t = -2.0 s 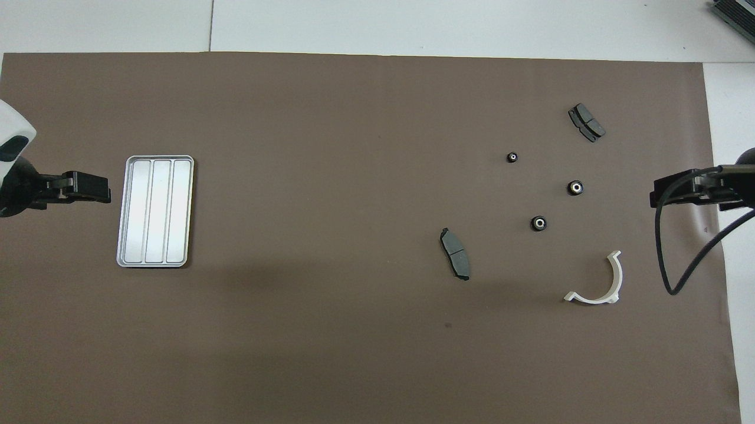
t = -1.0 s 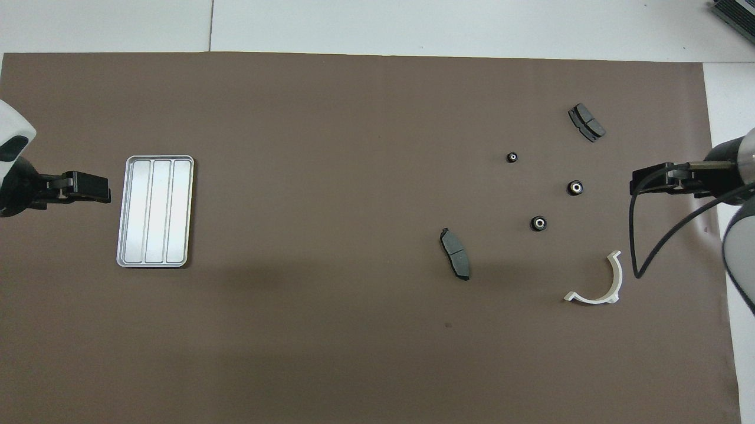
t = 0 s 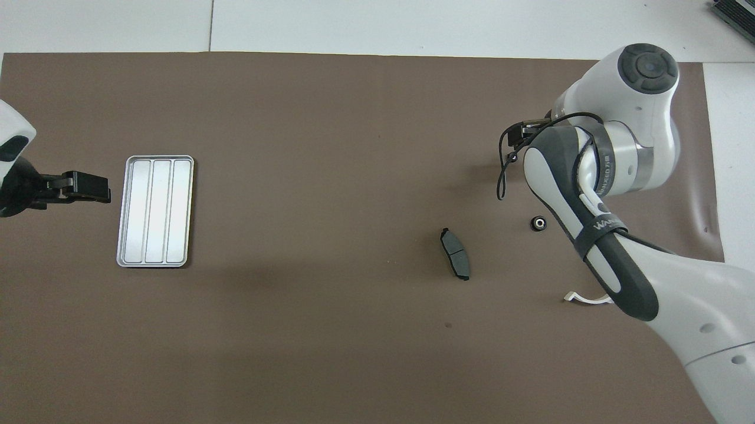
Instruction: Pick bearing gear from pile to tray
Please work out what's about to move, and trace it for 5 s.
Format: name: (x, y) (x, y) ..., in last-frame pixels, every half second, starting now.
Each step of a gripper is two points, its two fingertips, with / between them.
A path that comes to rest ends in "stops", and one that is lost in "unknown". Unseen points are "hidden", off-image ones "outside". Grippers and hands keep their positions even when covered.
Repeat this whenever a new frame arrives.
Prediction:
robot's right gripper: (561, 143)/(518, 144) (540, 141)/(500, 142) (529, 151)/(502, 152) (527, 156)/(501, 157) (525, 157)/(502, 158) (519, 158)/(502, 159) (515, 158)/(505, 159) (513, 154)/(503, 154) (441, 162)/(430, 158) (359, 201)/(349, 197) (364, 212)/(355, 209)

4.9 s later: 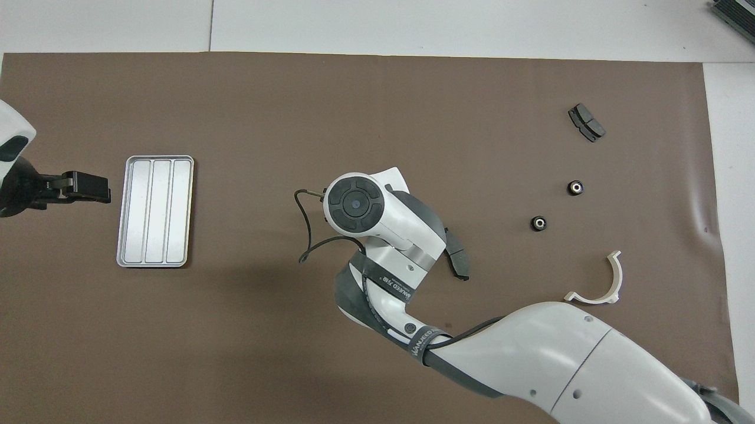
robot's left gripper: (102, 194)/(41, 201) (104, 195)/(43, 201) (110, 198)/(49, 204) (165, 190)/(107, 197) (270, 187)/(218, 195) (334, 179)/(287, 188) (371, 179)/(329, 187) (374, 184)/(334, 191) (381, 198)/(341, 203) (379, 201)/(340, 204) (372, 207)/(345, 207)
robot's right gripper: (362, 209)/(352, 205) (375, 219)/(348, 210) (427, 184)/(384, 169) (535, 148)/(487, 142) (594, 165)/(550, 170) (598, 183)/(559, 190) (597, 183)/(560, 191) (592, 182)/(559, 188) (582, 181)/(568, 183) stops

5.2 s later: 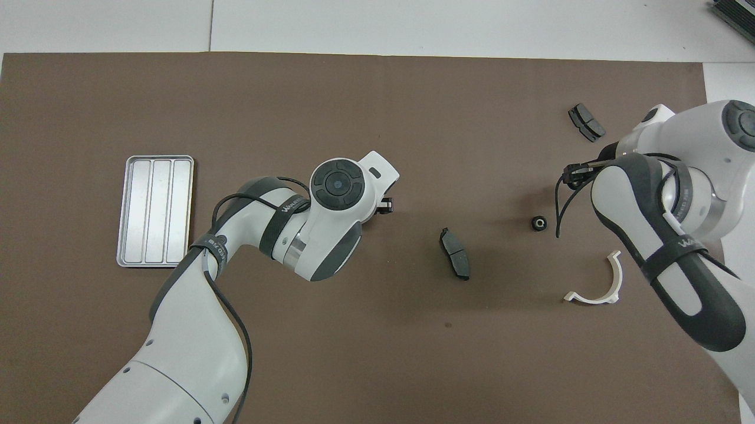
black bearing gear: (574, 181) (574, 181) (574, 179) hidden hidden hidden hidden hidden (359, 194) stops
robot's left gripper: (371, 207)/(348, 208) (368, 210)/(353, 210) (366, 210)/(355, 210) (349, 200)/(339, 200) (216, 160)/(204, 162) (150, 189)/(139, 191) (167, 196)/(138, 200) (213, 171)/(171, 177) (295, 152)/(256, 159) (354, 169)/(317, 171) (376, 192)/(341, 188)
robot's right gripper: (581, 176)/(566, 177) (581, 175)/(566, 177) (581, 173)/(566, 174) (543, 169)/(527, 167) (468, 177)/(451, 174) (395, 185)/(380, 180) (369, 187)/(355, 181) (378, 194)/(347, 183) (435, 165)/(392, 151) (529, 160)/(483, 159) (569, 185)/(529, 194)

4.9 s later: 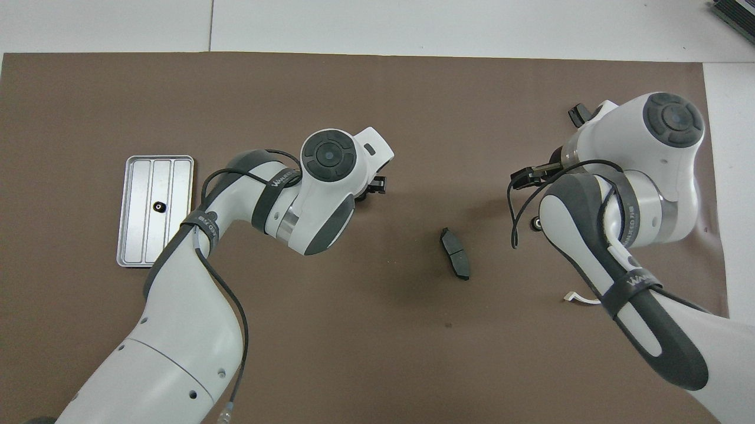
black bearing gear: (359, 194) hidden hidden hidden hidden hidden hidden (174, 179) (175, 175) (175, 175) hidden
robot's left gripper: (370, 186)/(334, 183) (377, 191)/(344, 187) (379, 201)/(352, 196) (374, 201)/(360, 199) (342, 178)/(327, 177) (240, 148)/(224, 150) (172, 181)/(157, 180) (175, 181)/(161, 180) (181, 177)/(152, 175) (192, 166)/(159, 164) (242, 165)/(209, 166)
robot's right gripper: (563, 177)/(521, 185) (565, 213)/(527, 224) (562, 224)/(527, 235) (559, 218)/(528, 228) (558, 216)/(528, 226) (553, 218)/(530, 226) (548, 219)/(534, 224) (541, 210)/(526, 213) (507, 175)/(490, 173) (407, 184)/(391, 179) (374, 189)/(360, 184)

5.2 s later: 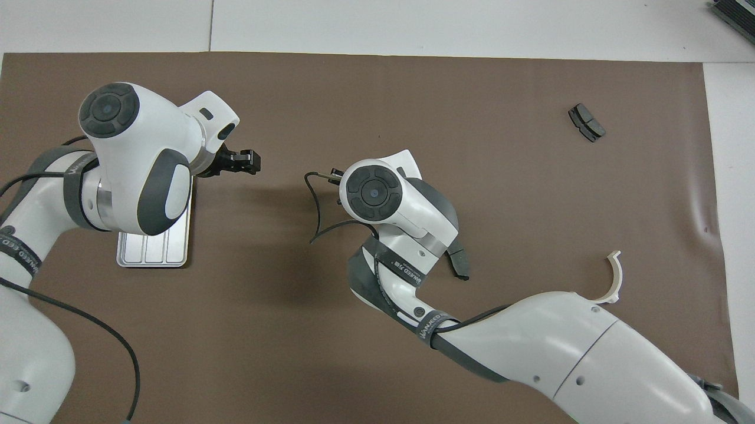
black bearing gear: hidden hidden hidden (362, 194) (362, 194) (362, 194) hidden hidden hidden hidden (269, 155)
robot's left gripper: (251, 167)/(217, 168) (262, 164)/(230, 167) (274, 157)/(244, 161) (342, 167)/(313, 169) (363, 175)/(335, 176) (374, 184)/(347, 183) (375, 184)/(348, 182) (374, 188)/(348, 185) (368, 190)/(347, 188) (364, 189)/(349, 187) (289, 153)/(273, 154)
robot's right gripper: (371, 188)/(357, 183) (372, 196)/(355, 191) (406, 174)/(365, 162) (487, 138)/(441, 127) (581, 131)/(528, 124) (673, 145)/(613, 142) (745, 196)/(680, 192) (747, 205)/(683, 201) outside/(691, 201) stops

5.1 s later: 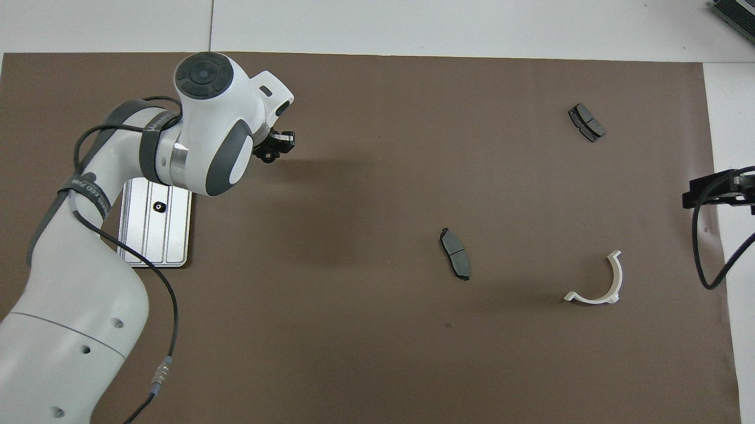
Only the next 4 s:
black bearing gear: (269, 155) (199, 180) (143, 224) (147, 240) stops
robot's left gripper: (273, 150)/(257, 151) (183, 177)/(167, 174) (150, 223)/(135, 218) (157, 234)/(130, 226) (119, 198)/(71, 189) (43, 196)/outside (58, 183)/outside (85, 181)/(22, 176) (76, 201)/(13, 198)
robot's right gripper: (753, 206)/(688, 201) (741, 205)/(677, 201) (738, 205)/(674, 201) (735, 204)/(670, 201) stops

